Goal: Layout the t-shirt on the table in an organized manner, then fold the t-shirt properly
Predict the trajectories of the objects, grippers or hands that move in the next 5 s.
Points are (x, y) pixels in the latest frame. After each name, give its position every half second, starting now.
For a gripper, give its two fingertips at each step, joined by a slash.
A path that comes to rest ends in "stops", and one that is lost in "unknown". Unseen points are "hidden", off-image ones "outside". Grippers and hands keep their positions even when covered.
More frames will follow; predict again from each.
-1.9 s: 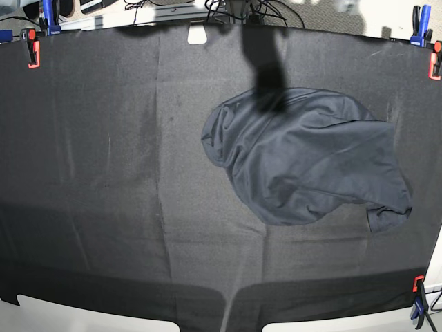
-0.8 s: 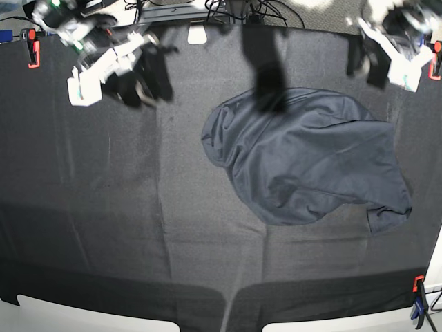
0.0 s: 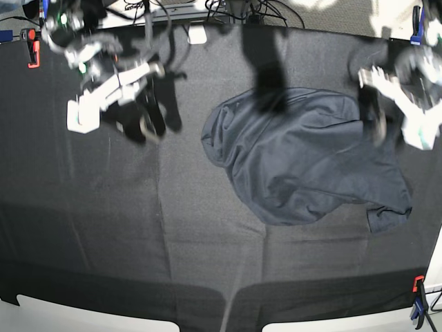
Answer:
dark grey t-shirt: (307, 154) (307, 154) (307, 154) (307, 154) (307, 154) (307, 154) (308, 154) (305, 155) (268, 170) (230, 168) (203, 158)
robot's left gripper: (391, 148)/(372, 139) (391, 170)/(372, 163) (360, 106)/(342, 102) (383, 133)/(363, 130) (398, 177)/(378, 173) (392, 174)/(373, 170) (392, 174)/(373, 170) (392, 174)/(372, 170) (392, 174)/(373, 170) (392, 174)/(373, 170) (385, 176)/(366, 172)
robot's right gripper: (162, 136)/(146, 143) (164, 150)/(149, 157) (162, 104)/(147, 112) (163, 136)/(148, 144) (174, 153)/(158, 159) (194, 162)/(181, 164) (225, 147)/(212, 150) (213, 155)/(212, 156) (139, 207)/(137, 207) (23, 188)/(22, 188) (37, 163)/(36, 163)

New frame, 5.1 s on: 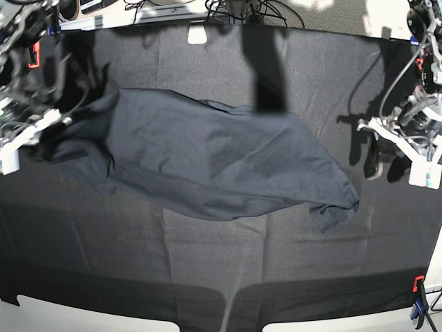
robot's left gripper: (385, 178)/(366, 174) (385, 178)/(366, 174) (385, 178)/(366, 174) (386, 192)/(367, 187) (366, 226)/(349, 221) (348, 234)/(334, 232) (338, 204)/(325, 203) (333, 204)/(321, 203) (330, 203)/(318, 202) (325, 207)/(325, 207) (358, 192)/(357, 192)
robot's right gripper: (46, 159)/(45, 159) (56, 161)/(54, 161) (56, 161)/(54, 161) (65, 159)/(44, 162) (76, 154)/(56, 159) (76, 153)/(56, 158) (79, 155)/(59, 160) (92, 165)/(73, 171) stops

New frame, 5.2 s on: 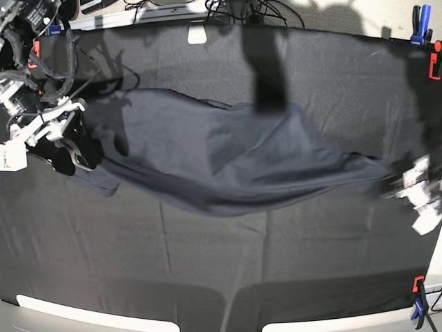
dark grey t-shirt: (213, 154) (222, 143) (225, 142) (224, 143) (220, 142) (221, 140) stops
robot's left gripper: (381, 187)/(380, 187) (409, 118)/(409, 118) (415, 165)/(415, 165) (404, 154)/(404, 154) (398, 114)/(398, 113) (406, 107)/(384, 99) (404, 179)/(378, 168) (333, 177)/(312, 162) (316, 172)/(299, 157) (305, 172)/(305, 172) (333, 234)/(333, 234)
robot's right gripper: (92, 164)/(73, 171) (92, 164)/(73, 171) (102, 164)/(82, 171) (185, 149)/(163, 162) (191, 107)/(169, 121) (182, 116)/(160, 129) (158, 149)/(135, 161) (106, 146)/(83, 152) stops

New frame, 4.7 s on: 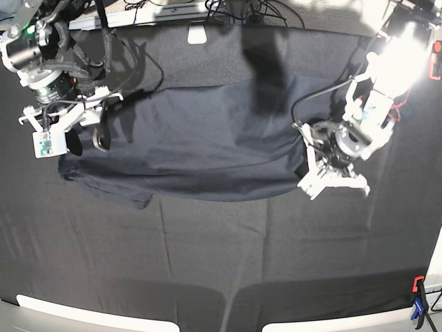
dark grey t-shirt: (224, 140) (224, 143) (223, 144) (222, 144) (221, 144) (228, 146) (228, 135) (225, 121) (224, 115) (223, 118) (222, 121)
robot's left gripper: (311, 183)/(310, 183) (311, 218)/(311, 218) (314, 196)/(304, 188) (320, 185)/(311, 181) (309, 177)/(309, 177) (335, 193)/(335, 193) (321, 108)/(321, 107) (303, 26)/(302, 26) (311, 49)/(293, 29) (341, 124)/(319, 107) (327, 174)/(303, 156)
robot's right gripper: (107, 146)/(83, 152) (107, 146)/(83, 152) (113, 147)/(90, 153) (114, 146)/(91, 152) (114, 146)/(91, 152) (113, 151)/(90, 157) (82, 153)/(58, 157) (55, 150)/(32, 150) stops

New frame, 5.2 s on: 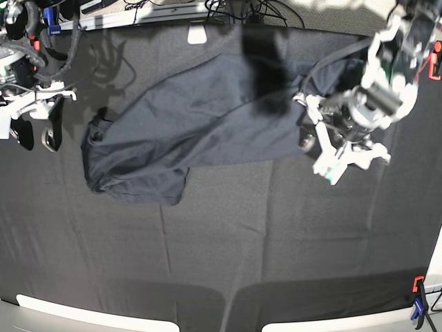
dark grey t-shirt: (222, 122) (222, 120) (227, 128) (241, 139) (242, 137) (242, 130) (242, 129) (242, 129) (241, 131) (238, 135) (224, 154)
robot's left gripper: (321, 160)/(299, 145) (322, 138)/(303, 125) (317, 151)/(317, 151) (338, 252)/(338, 252) (281, 76)/(281, 75) (283, 62)/(282, 61) (282, 63)/(282, 62) (282, 62)/(282, 62) (282, 62)/(282, 62) (295, 87)/(294, 86) (320, 161)/(320, 160)
robot's right gripper: (56, 147)/(33, 148) (56, 147)/(34, 148) (58, 150)/(36, 151) (59, 150)/(36, 151) (58, 151)/(35, 152) (128, 191)/(105, 198) (161, 240)/(145, 248) (141, 218)/(126, 224) (154, 201)/(141, 204) (131, 218)/(130, 219) (94, 257)/(93, 258)

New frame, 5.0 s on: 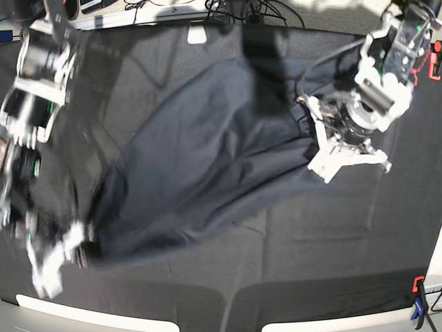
dark grey t-shirt: (224, 154) (223, 122) (187, 109) (186, 109) (185, 109) (184, 109) (184, 109) (196, 109) stops
robot's left gripper: (320, 161)/(320, 160) (268, 77)/(268, 77) (263, 80)/(251, 61) (268, 164)/(253, 147) (277, 167)/(266, 156) (270, 133)/(260, 124) (276, 132)/(276, 132) (332, 117)/(332, 117) (337, 141)/(325, 131) (299, 186)/(282, 173) (306, 176)/(289, 170)
robot's right gripper: (94, 257)/(93, 258) (42, 173)/(41, 173) outside outside outside outside (1, 167)/outside stops

